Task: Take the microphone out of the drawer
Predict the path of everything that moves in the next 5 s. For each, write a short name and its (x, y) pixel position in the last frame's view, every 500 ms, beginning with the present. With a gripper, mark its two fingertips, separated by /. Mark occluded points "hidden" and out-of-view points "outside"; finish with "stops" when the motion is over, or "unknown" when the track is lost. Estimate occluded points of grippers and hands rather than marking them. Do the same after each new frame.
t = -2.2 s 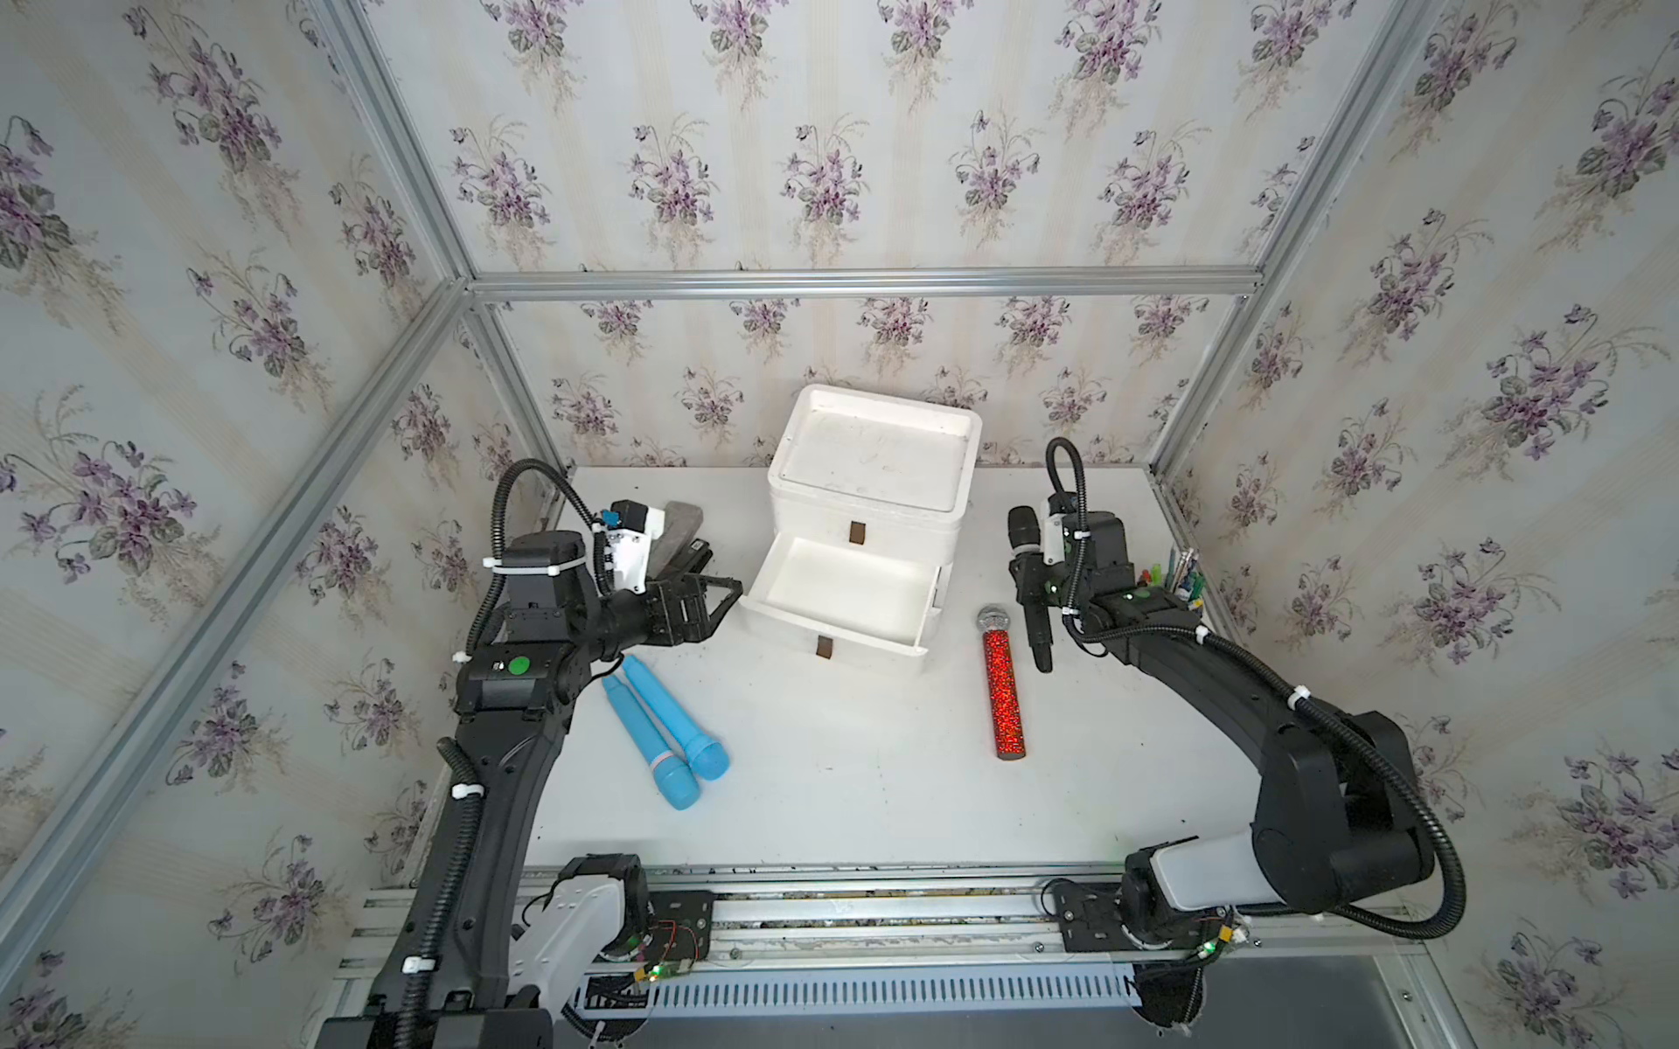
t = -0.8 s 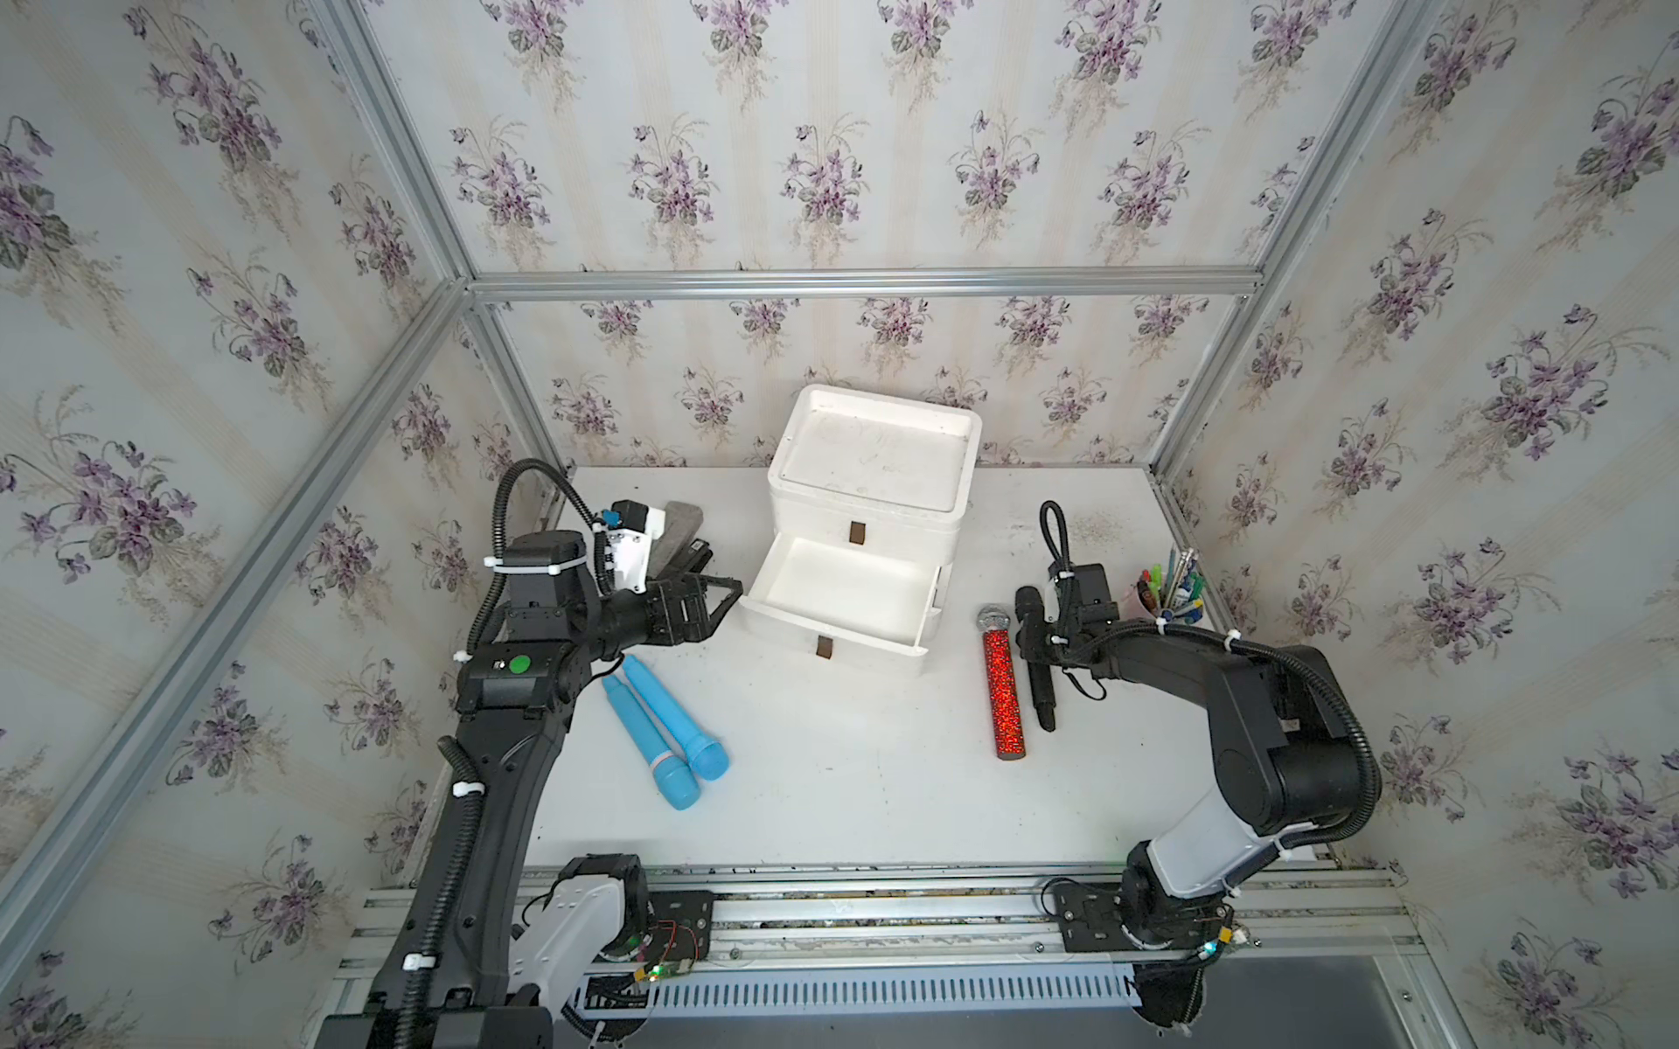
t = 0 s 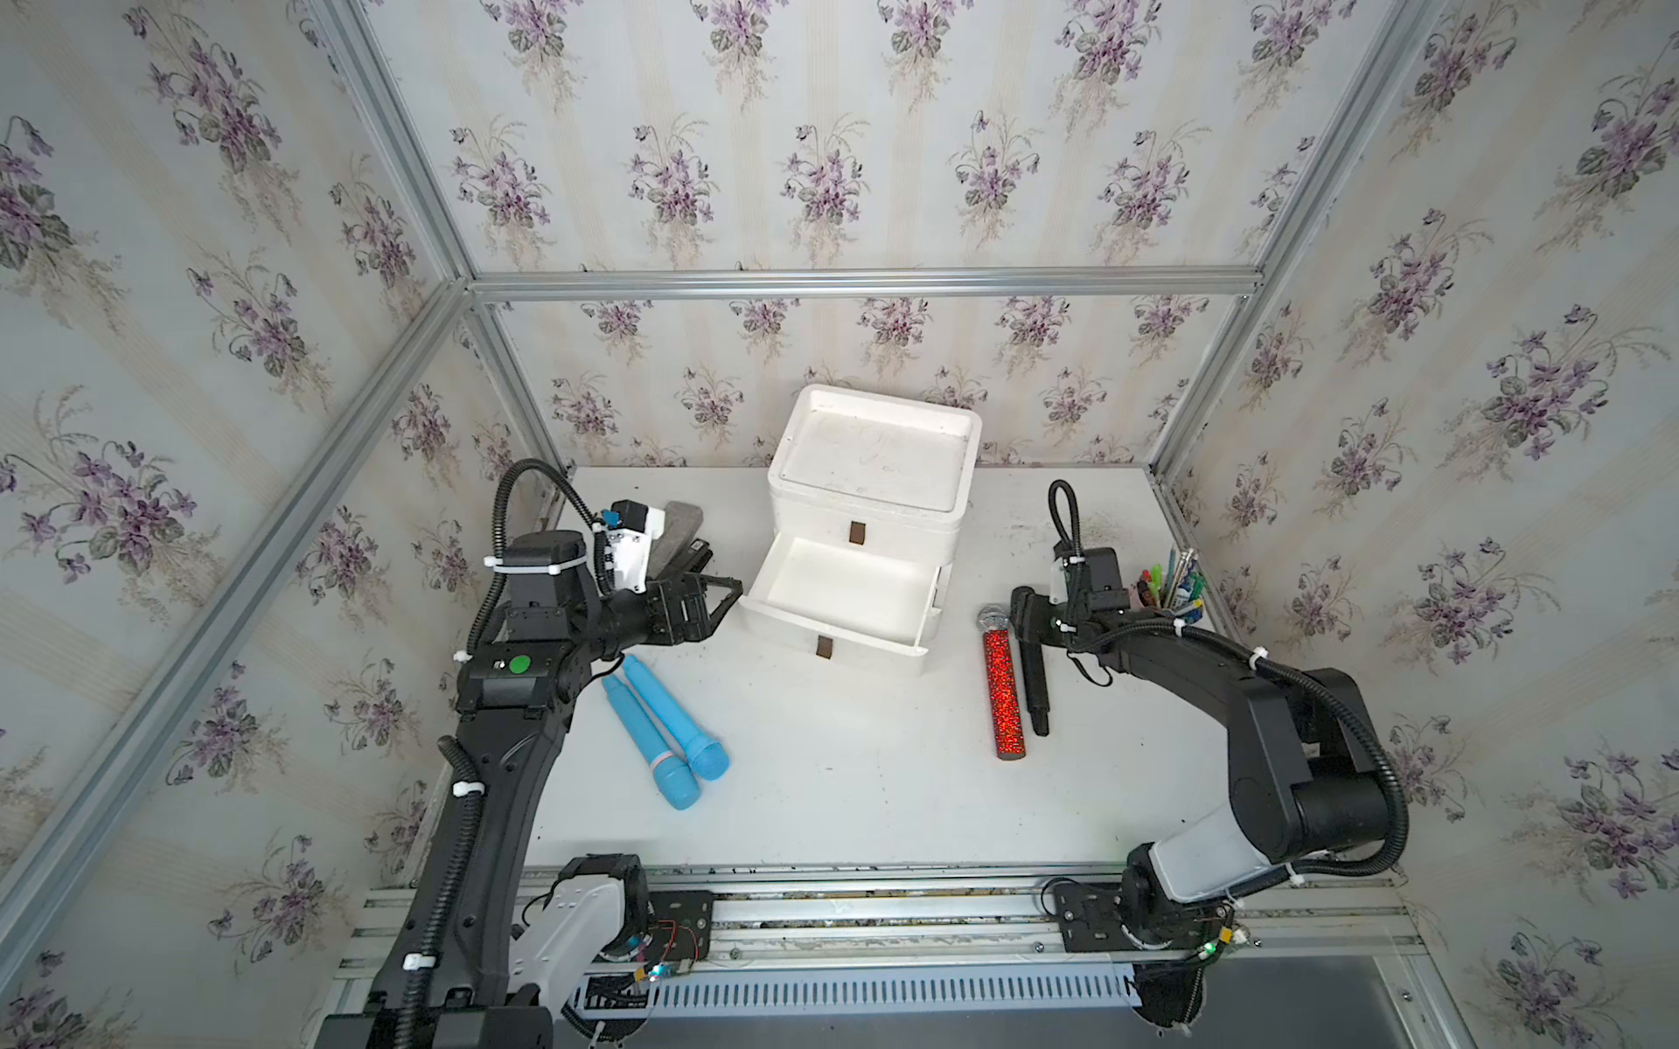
white drawer with brown handle: (842, 598) (842, 598) (842, 598) (842, 598) (842, 598) (840, 589) (838, 581) (836, 574) (834, 571) (833, 566) (839, 551)
robot's left gripper: (688, 588)/(740, 587) (695, 593)/(747, 592) (732, 620)/(790, 625) (754, 640)/(817, 653) (782, 638)/(842, 654) (801, 638)/(860, 653) (817, 586)/(877, 603) (796, 595)/(858, 616) (795, 596)/(855, 618) (810, 581)/(869, 603) (818, 565)/(876, 586)
robot's right gripper: (1014, 614)/(1052, 620) (1005, 514)/(1057, 521) (1008, 426)/(1057, 433) (967, 363)/(1000, 369) (925, 406)/(952, 415) (914, 424)/(944, 427) (910, 431)/(941, 434) (910, 433)/(940, 434) (910, 436)/(940, 436) stops

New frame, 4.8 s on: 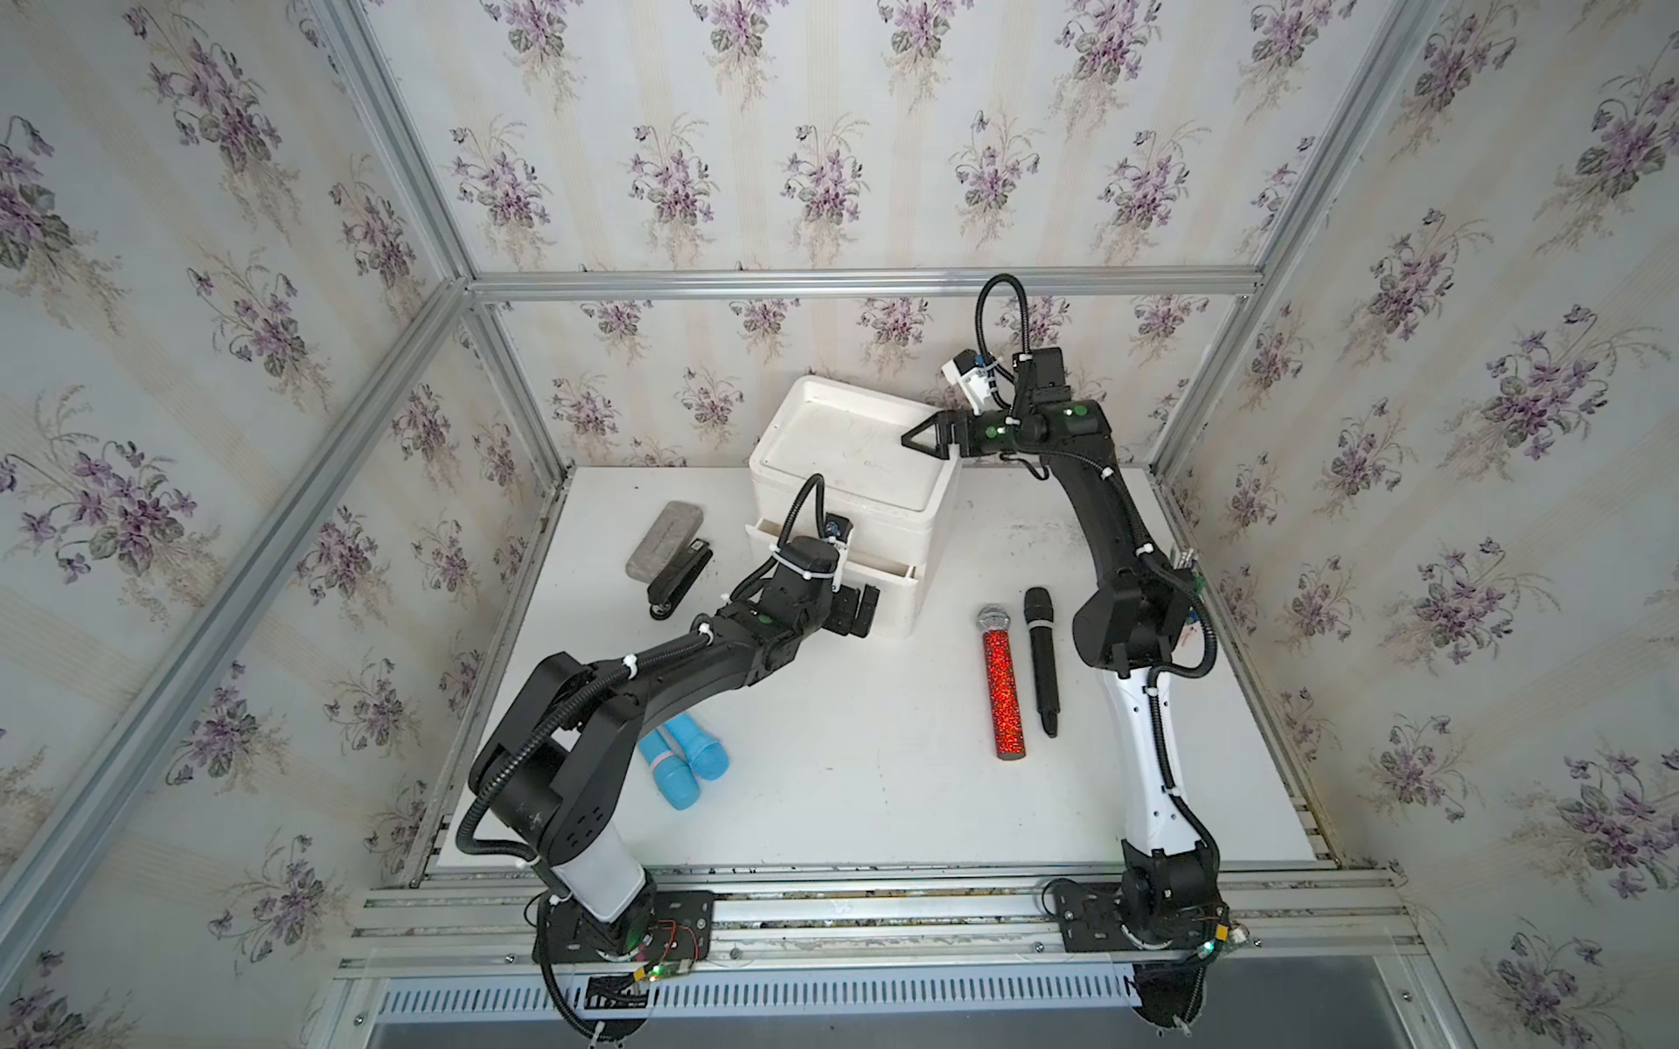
black microphone: hidden (845, 587) (839, 585) (839, 585) (839, 585) (839, 585) (838, 585) (831, 591) (817, 608) (807, 622) (805, 624)
blue microphone: hidden hidden hidden hidden hidden hidden hidden (847, 585) (835, 600) (828, 611) (826, 614)
white drawer with brown handle: (839, 585) (839, 585) (839, 585) (839, 585) (839, 585) (839, 585) (839, 586) (835, 597) (825, 617) (817, 632) (816, 635)
robot's left gripper: (816, 571)/(874, 593) (820, 557)/(878, 578) (789, 599)/(848, 617) (785, 619)/(836, 631) (801, 607)/(835, 618) (806, 607)/(828, 613) (817, 607)/(819, 608) (809, 623)/(811, 623) (793, 646)/(795, 646) (787, 670)/(789, 670) (762, 670)/(800, 673)

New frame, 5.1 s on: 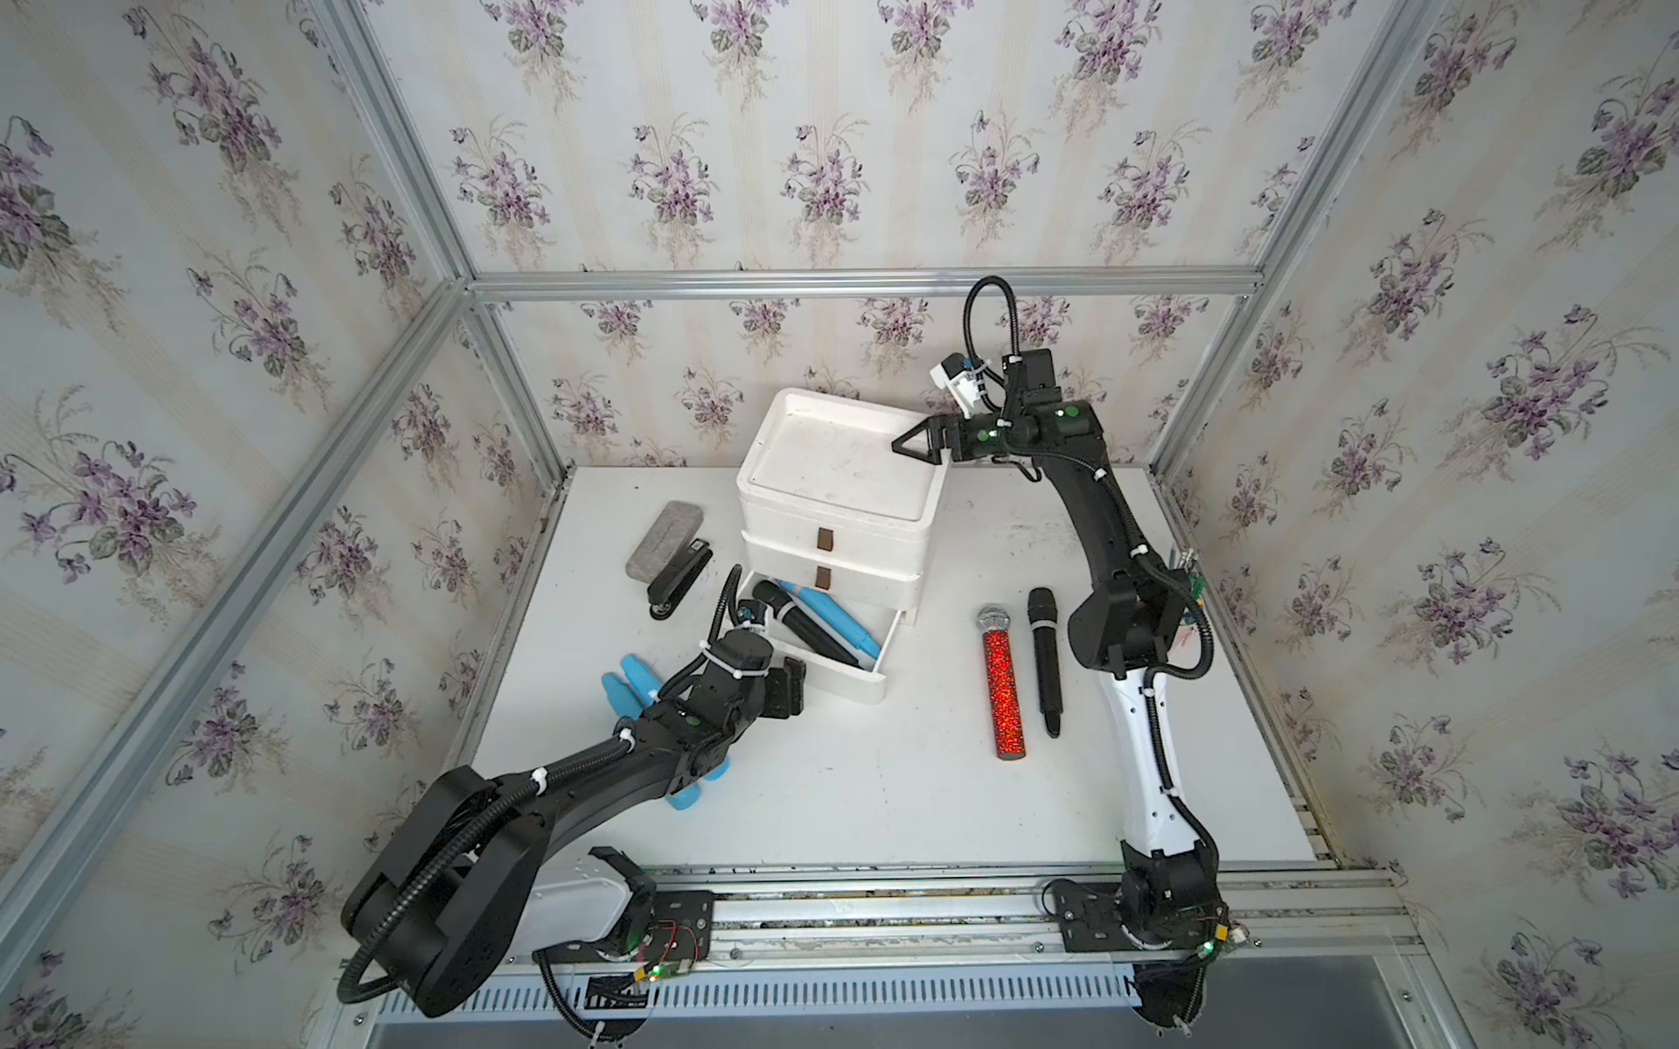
robot's left gripper: (757, 665)/(804, 669) (750, 639)/(814, 644) (743, 612)/(809, 617) (668, 607)/(733, 597) (680, 610)/(740, 607) (695, 611)/(751, 614) stops
robot's right gripper: (896, 445)/(924, 442) (908, 413)/(941, 407) (867, 428)/(911, 404) (791, 523)/(830, 481) (794, 624)/(829, 584) (792, 636)/(824, 608) (784, 630)/(810, 610) (778, 628)/(803, 609) stops

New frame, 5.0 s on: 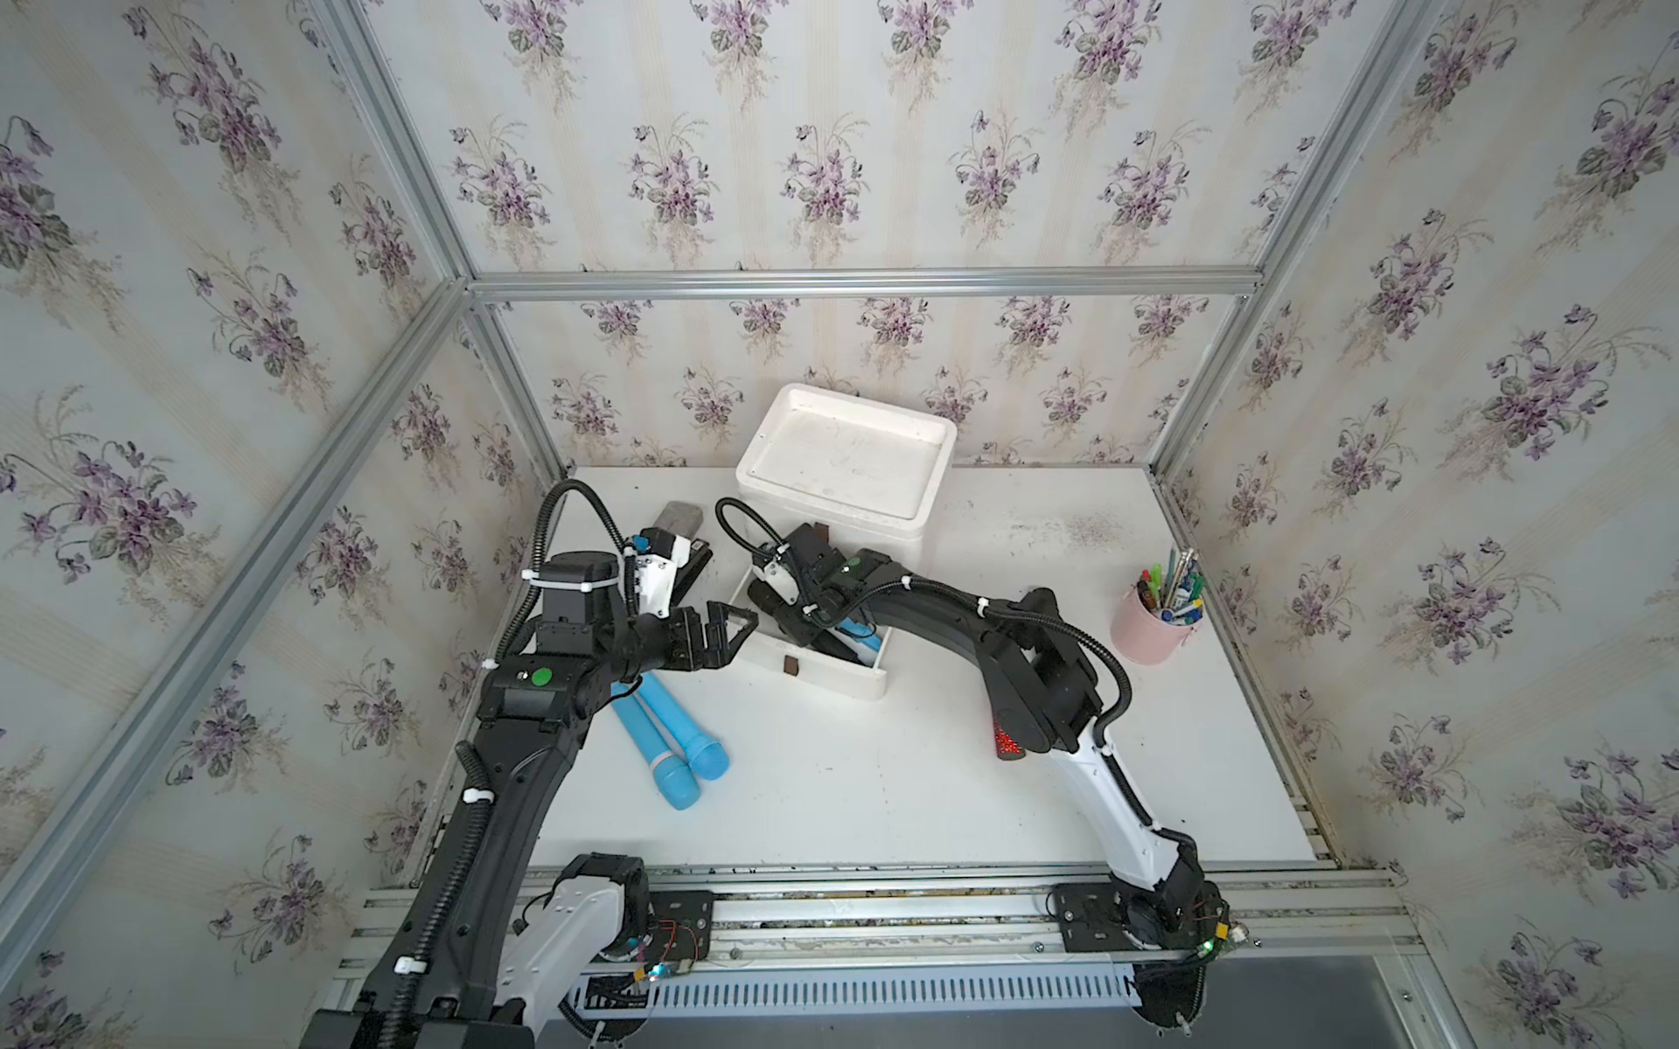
black microphone with white ring: (1047, 658) (1047, 658) (1047, 658) (1047, 658) (1047, 658) (1047, 658) (1047, 658) (1047, 658) (1047, 658) (1060, 661) (1087, 664)
red glitter microphone: (1002, 682) (1002, 682) (1002, 682) (1002, 682) (1002, 682) (1002, 682) (1002, 682) (1003, 682) (1005, 682) (1036, 682) (1063, 685)
black microphone: (798, 622) (799, 609) (800, 597) (820, 610) (859, 652) (903, 695) (935, 700) (956, 689) (971, 684) (992, 679) (1004, 675)
robot's right gripper: (783, 626)/(796, 613) (778, 612)/(792, 598) (775, 596)/(789, 582) (792, 605)/(806, 591) (832, 650)/(846, 635) (879, 690)/(895, 678) (908, 685)/(927, 678) (949, 661)/(968, 661) (955, 661)/(974, 662) (979, 655)/(998, 657) (986, 648)/(1006, 649)

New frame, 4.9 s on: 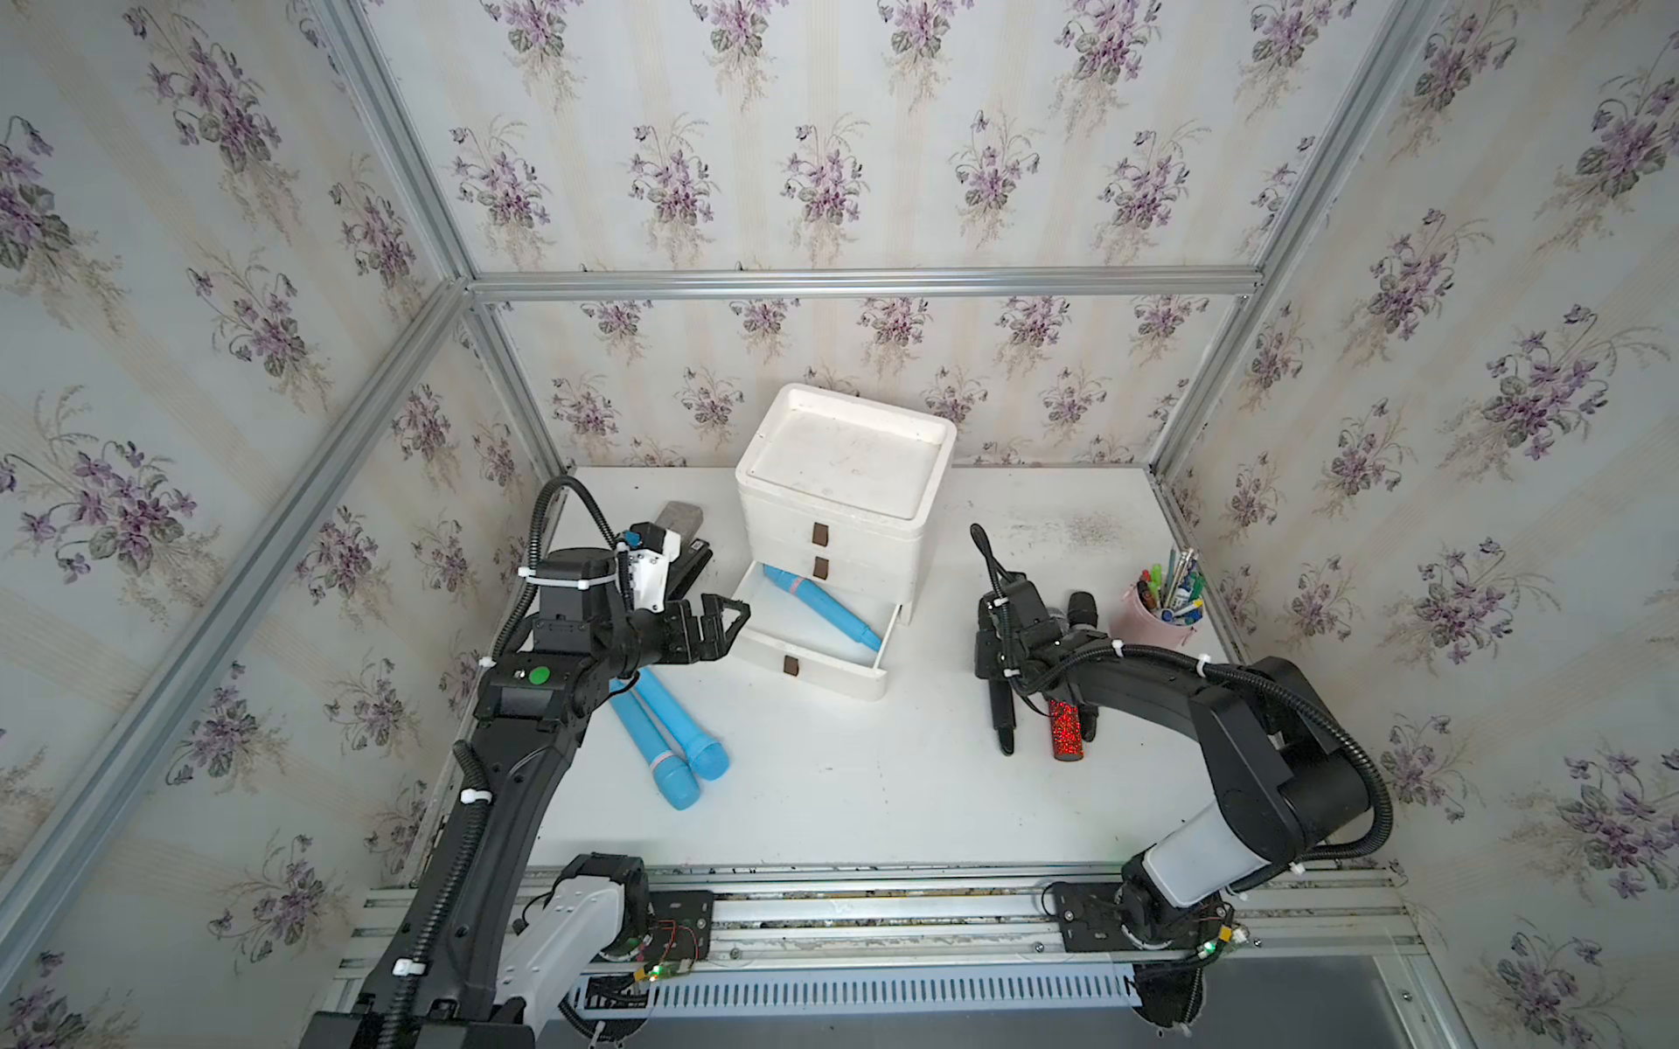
black microphone: (1000, 674) (1020, 679) (1041, 682) stops
robot's right gripper: (984, 650)/(1004, 651) (1011, 653)/(1032, 655) (1011, 646)/(1054, 649) (978, 626)/(1043, 625) (890, 655)/(943, 623) (841, 633)/(881, 605) (826, 623)/(850, 609) (820, 625)/(846, 610) (816, 613)/(845, 595) (816, 620)/(839, 605) (822, 616)/(837, 606)

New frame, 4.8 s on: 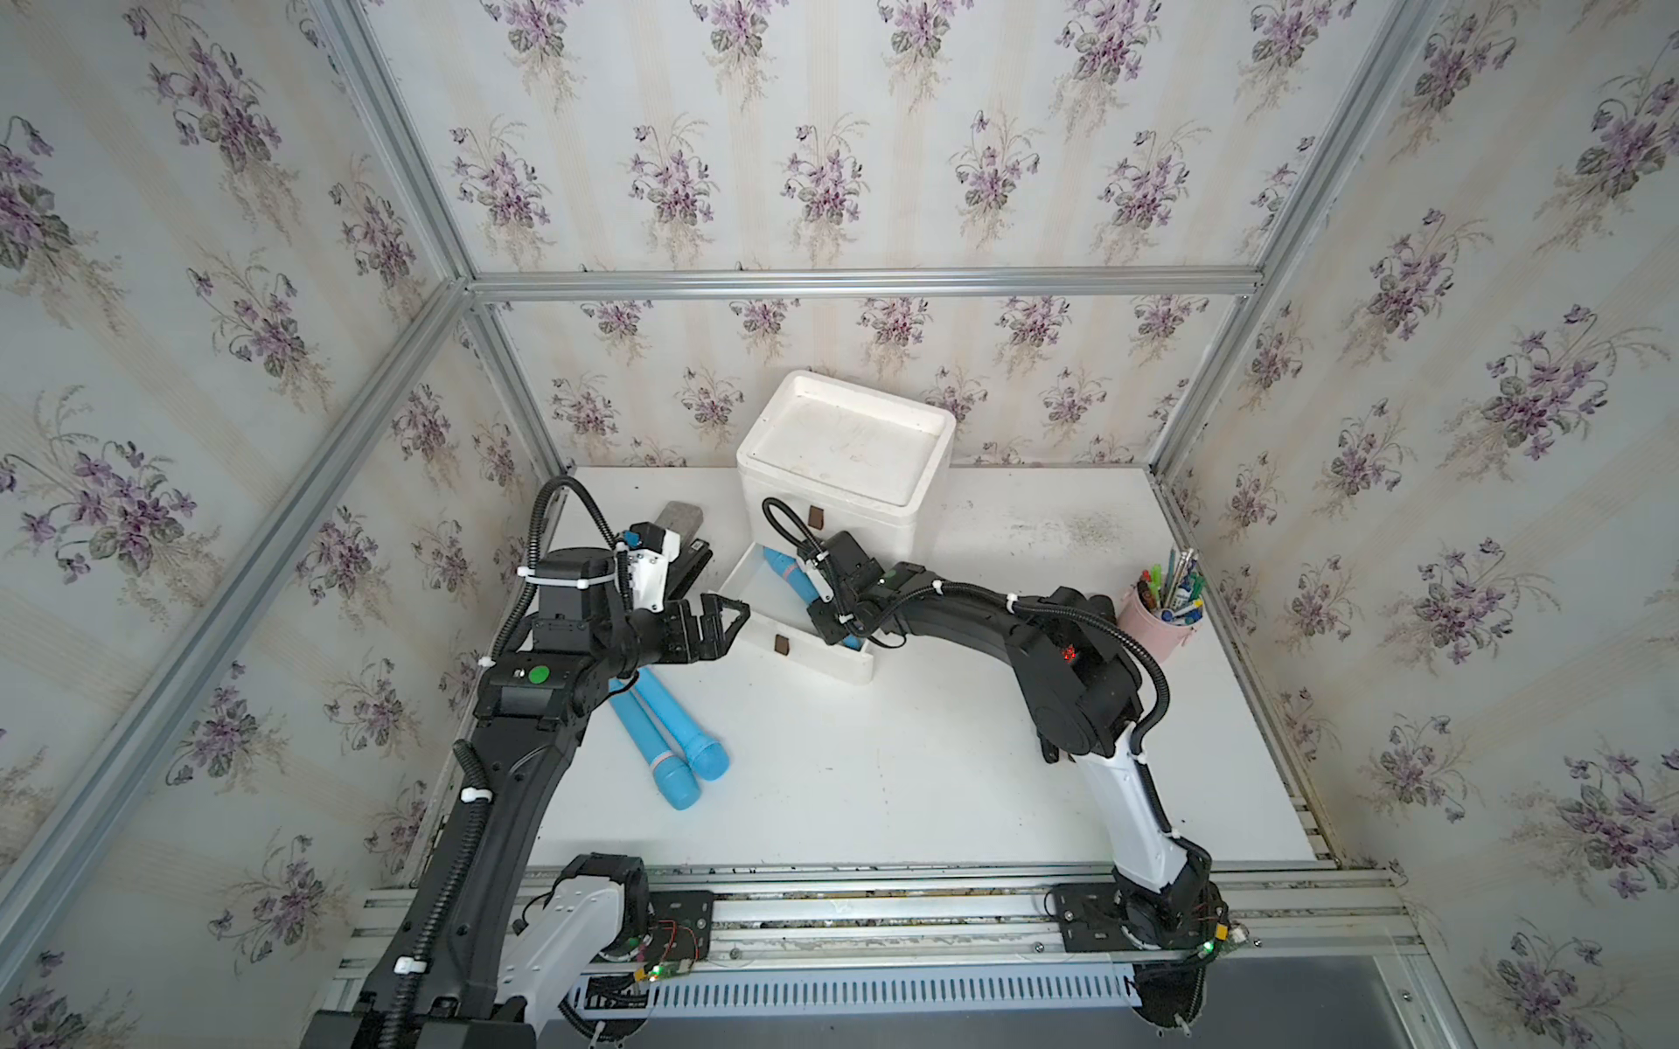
blue microphone: (808, 593) (810, 593) (809, 594) (806, 592) (798, 581) (806, 579) (843, 606) (884, 641) (953, 637) (989, 645) (1003, 656)
robot's right gripper: (819, 618)/(835, 608) (830, 614)/(844, 603) (835, 620)/(848, 606) (831, 620)/(842, 605) (823, 604)/(834, 589) (832, 603)/(844, 588) (871, 636)/(884, 621) (908, 678)/(923, 666) (959, 669)/(978, 664) (989, 670)/(1009, 670) (1008, 682)/(1028, 684)

